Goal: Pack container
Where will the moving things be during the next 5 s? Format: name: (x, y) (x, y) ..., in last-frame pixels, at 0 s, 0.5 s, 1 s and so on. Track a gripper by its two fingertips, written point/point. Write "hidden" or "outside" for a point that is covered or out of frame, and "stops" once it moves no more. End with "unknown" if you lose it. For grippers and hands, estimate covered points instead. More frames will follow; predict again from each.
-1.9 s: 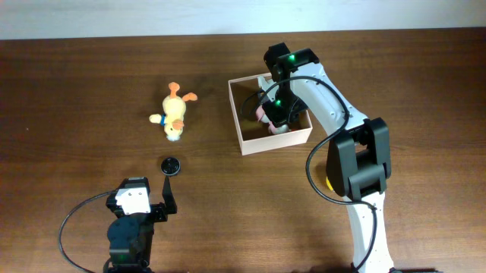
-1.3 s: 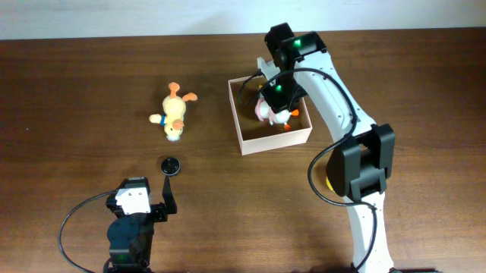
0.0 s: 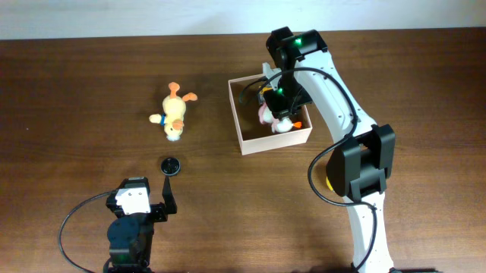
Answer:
pink and white duck toy: (277, 120) (285, 119) (293, 117) (287, 120) (281, 121) stops
robot's right gripper: (281, 119)/(281, 119) (293, 114)/(293, 114) (297, 113)/(297, 113) (291, 120)/(303, 118) (287, 121)/(299, 119) (271, 107)/(287, 102) (267, 115)/(280, 111) (276, 117)/(277, 117) (285, 114)/(285, 114) (284, 119)/(300, 113) (283, 130)/(291, 127)

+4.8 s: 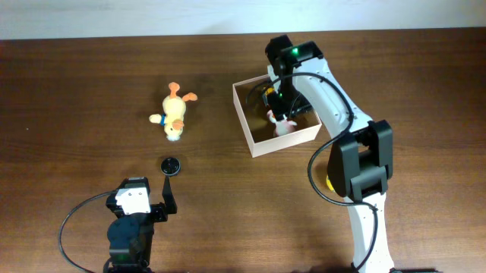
pink and white duck toy: (283, 123) (285, 121) (289, 115) (292, 115) (295, 118) (301, 121) (301, 120) (301, 120) (300, 120) (290, 122) (286, 124)
robot's right gripper: (279, 121)/(295, 115) (287, 130)/(288, 130) (292, 112)/(292, 112) (296, 113)/(296, 113) (299, 118)/(299, 118) (296, 124)/(311, 119) (288, 115)/(303, 111) (317, 90)/(318, 90) (332, 113)/(332, 113) (308, 124)/(309, 124) (330, 115)/(336, 114)

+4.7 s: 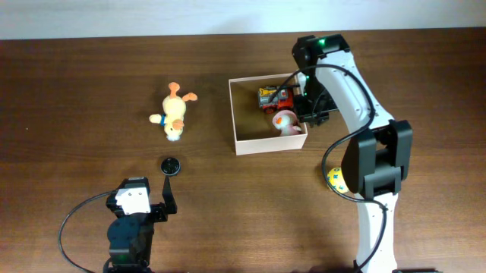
yellow ball with blue marks: (339, 180) (339, 180) (339, 180) (339, 180) (339, 178) (341, 149) (316, 101) (281, 114) (267, 122) (269, 124) (271, 126)
robot's right gripper: (314, 126)/(314, 126) (348, 99)/(356, 99) (360, 125)/(379, 124) (339, 168)/(367, 167) (327, 178)/(349, 178) (338, 174)/(339, 174) (315, 99)/(316, 99) (268, 117)/(268, 117) (266, 122)/(267, 122) (268, 124)/(269, 124) (270, 130)/(274, 126)

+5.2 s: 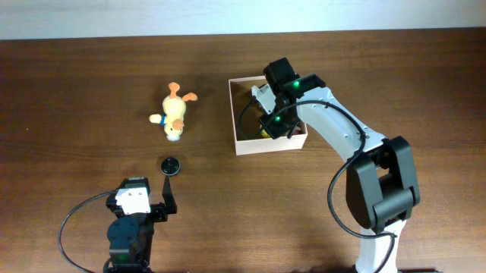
yellow ball with blue marks: (271, 127) (273, 129) (264, 130) (253, 132) (259, 131) (261, 130) (263, 132) (264, 131) stops
robot's left gripper: (127, 182)/(165, 178) (127, 182)/(165, 178) (127, 182)/(165, 178) (127, 182)/(165, 178) (127, 182)/(165, 178) (127, 182)/(165, 178) (127, 182)/(165, 178) (127, 182)/(165, 178) (127, 182)/(165, 178) (109, 151)/(152, 146) (110, 74)/(152, 68)
robot's right gripper: (269, 132)/(275, 128) (265, 138)/(281, 126) (260, 124)/(278, 111) (261, 124)/(278, 112) (257, 113)/(271, 102) (282, 71)/(311, 62) (363, 56)/(400, 58) (390, 59)/(427, 65) stops

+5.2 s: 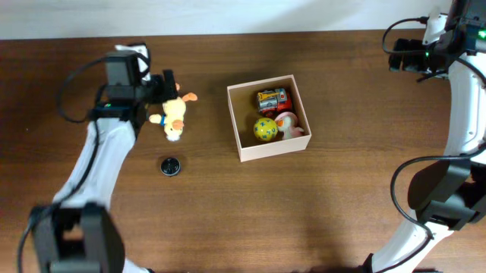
white cardboard box: (269, 118) (269, 118) (269, 118) (269, 118) (269, 118) (264, 117) (254, 115) (242, 113) stops
pink and white duck toy: (289, 126) (289, 126) (289, 126) (289, 126) (289, 126) (284, 126) (274, 125) (263, 123) stops
red and grey toy truck: (274, 101) (274, 101) (274, 101) (274, 101) (274, 101) (271, 100) (263, 99) (252, 98) stops
yellow ball with blue marks: (266, 129) (266, 129) (266, 129) (266, 129) (266, 129) (260, 127) (250, 125) (238, 123) stops
yellow plush duck: (173, 111) (173, 111) (172, 104) (220, 100) (249, 105) (243, 110) (232, 105) (221, 102) stops
robot's left gripper: (133, 81)/(169, 76) (160, 109)/(185, 108) (172, 105)/(173, 105) (210, 57)/(212, 57) (252, 105)/(253, 105) (243, 112)/(244, 112) (227, 101)/(228, 101) (212, 98)/(236, 97) (178, 106)/(214, 107) (162, 134)/(198, 133) (159, 152)/(193, 152)

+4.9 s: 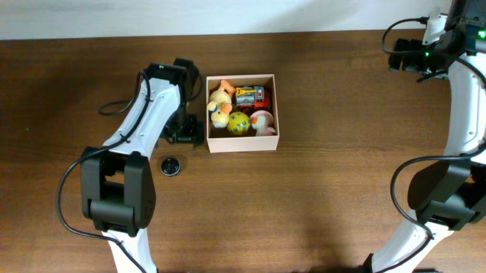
black round cap: (170, 166) (170, 166) (171, 166) (175, 166) (169, 166) (171, 153) (173, 140) (175, 130) hidden hidden (220, 118)
robot's left gripper: (159, 144)/(194, 144) (159, 162)/(192, 161) (162, 172)/(193, 172) (167, 172)/(192, 172) (162, 169)/(181, 167) (160, 169)/(178, 167) (161, 157)/(178, 155) (172, 116)/(190, 113) (209, 91)/(227, 92) (219, 101)/(237, 103) (214, 115)/(232, 117)

